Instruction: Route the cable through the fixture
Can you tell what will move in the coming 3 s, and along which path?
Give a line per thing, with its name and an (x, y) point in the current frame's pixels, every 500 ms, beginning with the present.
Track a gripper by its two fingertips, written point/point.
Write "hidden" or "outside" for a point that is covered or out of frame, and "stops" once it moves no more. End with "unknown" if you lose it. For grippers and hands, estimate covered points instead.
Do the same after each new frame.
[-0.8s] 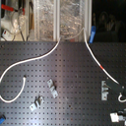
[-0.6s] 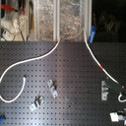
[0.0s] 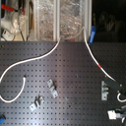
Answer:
robot gripper: outside (121, 99)/(123, 96) (108, 98)/(110, 95) (104, 94)/(107, 92) (101, 92)/(104, 89) (99, 92)/(102, 89) (97, 94)/(99, 91)

